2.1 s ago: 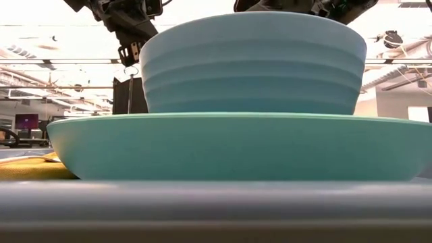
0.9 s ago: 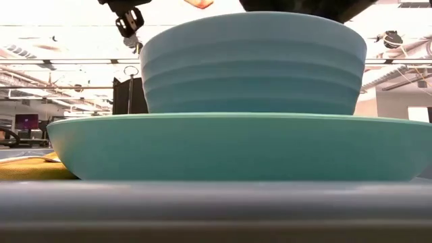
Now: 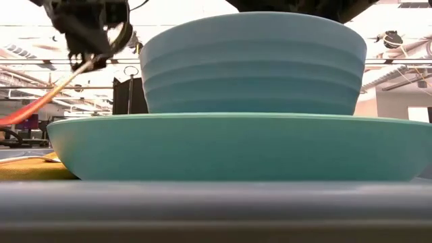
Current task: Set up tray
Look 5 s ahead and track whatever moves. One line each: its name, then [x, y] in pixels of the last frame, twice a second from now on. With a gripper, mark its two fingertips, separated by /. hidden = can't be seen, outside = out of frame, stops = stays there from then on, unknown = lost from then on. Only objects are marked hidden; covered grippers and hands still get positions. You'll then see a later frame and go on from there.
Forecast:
orange-handled spoon: [61, 86] [59, 101] [57, 109] [57, 112] [60, 120] [61, 125] [62, 130] [61, 158] stops
robot's left gripper: [111, 57]/[111, 56] [92, 93]/[92, 92] [94, 93]/[94, 93] [83, 104]/[83, 103] [87, 113]/[88, 113] [94, 117]/[95, 115] [89, 123]/[89, 122] [90, 127]/[92, 121] [102, 123]/[104, 117] [150, 64]/[150, 61] [164, 26]/[164, 24]
robot's right gripper: outside [214, 1]/[214, 1] [214, 2]/[214, 2] [215, 4]/[215, 4] [215, 4]/[215, 4] [215, 4]/[215, 4] [215, 4]/[215, 4] [215, 4]/[215, 4] [215, 4]/[215, 4] [232, 3]/[232, 3] [295, 34]/[295, 34]

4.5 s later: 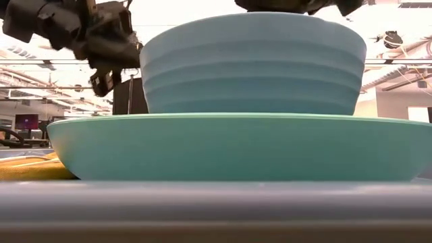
robot's left gripper: [150, 64]/[150, 61] [164, 26]/[164, 24] [162, 22]/[162, 20] [163, 23]/[162, 18] [163, 23]/[161, 18] [163, 24]/[162, 19] [163, 24]/[162, 20] [163, 26]/[162, 22] [162, 28]/[161, 24] [163, 27]/[162, 23] outside
robot's right gripper: [232, 3]/[232, 3] [295, 34]/[295, 34] [327, 94]/[331, 96] [349, 141]/[353, 143] [354, 157]/[358, 162] [366, 178]/[369, 179] [370, 186]/[370, 186] [345, 162]/[346, 162] [321, 128]/[323, 129] [295, 58]/[294, 61] [307, 1]/[303, 7]

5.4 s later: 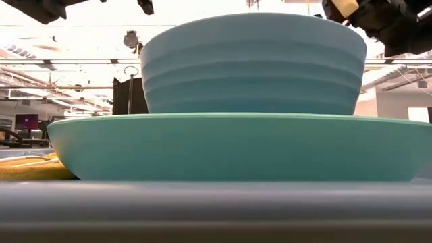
yellow-handled knife: [340, 3] [334, 2] [328, 1] [323, 1] [308, 2] [302, 2] [296, 2] [266, 3] [198, 7] [126, 37] [76, 79]
robot's left gripper: outside outside outside outside outside outside outside outside outside outside [139, 16]/[139, 15]

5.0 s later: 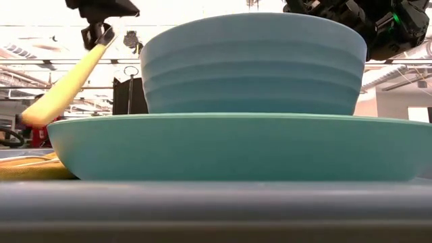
yellow-handled knife: [76, 79] [63, 93] [51, 105] [51, 102] [52, 101] [55, 117] [57, 132] [59, 146] [58, 155] [57, 163] [57, 163]
robot's left gripper: [139, 16]/[139, 15] [126, 49]/[126, 48] [121, 59]/[121, 59] [119, 52]/[119, 51] [122, 57]/[122, 57] [137, 98]/[137, 98] [140, 116]/[140, 115] [139, 131]/[139, 129] [149, 114]/[150, 111] [146, 111]/[146, 110] [116, 110]/[116, 109]

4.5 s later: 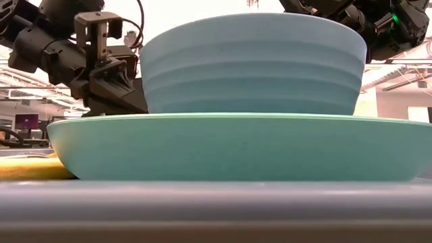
blue ribbed bowl: [254, 76] [254, 76] [254, 76] [254, 76] [254, 76] [254, 76] [266, 75] stops
green plate: [246, 146] [246, 146] [246, 146] [246, 146] [246, 146] [246, 146] [260, 148] [263, 148] stops
grey tray: [216, 199] [216, 199] [216, 199] [216, 199] [216, 199] [216, 199] [224, 205] stops
robot's left gripper: [146, 111]/[146, 110] [116, 110]/[116, 109] [90, 89]/[91, 88] [48, 145]/[48, 144] [49, 152]/[54, 145] [49, 154]/[53, 145] [45, 177]/[47, 171] [44, 175]/[52, 168] [46, 174]/[49, 172] [53, 172]/[55, 169] [69, 164]/[73, 162]
robot's right gripper: outside outside [273, 7]/[269, 11] [274, 15]/[270, 19] stops

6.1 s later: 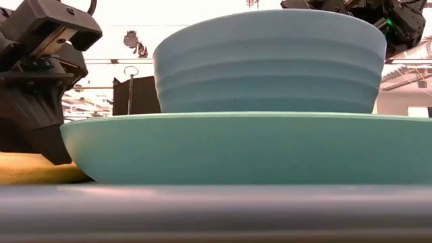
robot's left gripper: [51, 171]/[62, 164] [48, 171]/[59, 163] [47, 144]/[57, 134] outside/[4, 159] outside outside outside outside outside [123, 119]/[124, 119] [108, 33]/[108, 33]
robot's right gripper: [274, 16]/[270, 21] [274, 17]/[270, 21] [274, 17]/[270, 21] [274, 17]/[270, 22] [274, 18]/[270, 22] [274, 18]/[270, 22] [274, 18]/[270, 22] [274, 18]/[270, 22] [274, 19]/[270, 24] [270, 23]/[266, 27] [217, 54]/[215, 58]

